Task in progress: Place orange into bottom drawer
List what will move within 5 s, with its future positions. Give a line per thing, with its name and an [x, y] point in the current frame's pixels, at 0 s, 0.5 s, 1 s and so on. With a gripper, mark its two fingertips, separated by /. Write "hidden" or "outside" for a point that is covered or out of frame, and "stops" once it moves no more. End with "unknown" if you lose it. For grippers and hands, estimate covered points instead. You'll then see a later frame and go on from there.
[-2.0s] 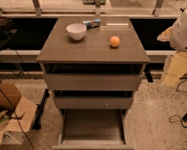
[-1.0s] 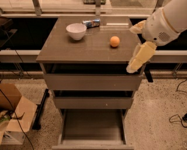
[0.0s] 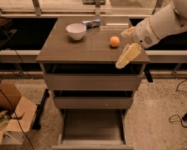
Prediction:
orange: [115, 42] [115, 42] [115, 42] [115, 42] [115, 42] [114, 41] [112, 42] [110, 42] [108, 46] [106, 64] [103, 86]
robot gripper: [118, 67]/[122, 34] [112, 64]/[119, 35] [110, 59]/[119, 35] [109, 55]/[119, 34] [108, 52]/[118, 33] [108, 49]/[116, 36] [107, 47]/[113, 37] [106, 47]/[111, 37] [105, 52]/[109, 42] [102, 71]/[106, 59] [99, 93]/[104, 80]

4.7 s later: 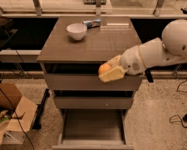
orange: [105, 70] [104, 91] [104, 106] [103, 109] [101, 112] [100, 115] [99, 118] [101, 124] [101, 126] [98, 126] [97, 128]
robot gripper: [101, 78]/[105, 64] [99, 98]/[104, 85] [100, 112]/[105, 101] [99, 115]/[103, 104] [97, 117]/[102, 108] [96, 119]/[100, 111] [96, 122]/[99, 115] [98, 127]/[101, 121] [97, 129]/[101, 123] [95, 129]/[98, 124] [93, 131]/[97, 126]

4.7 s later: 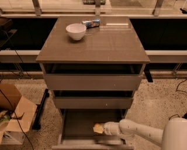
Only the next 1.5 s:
orange: [98, 127] [96, 129] [96, 131] [97, 131]
robot gripper: [94, 129]/[98, 124] [93, 132]/[96, 127] [93, 133]/[96, 128] [93, 134]/[97, 129]

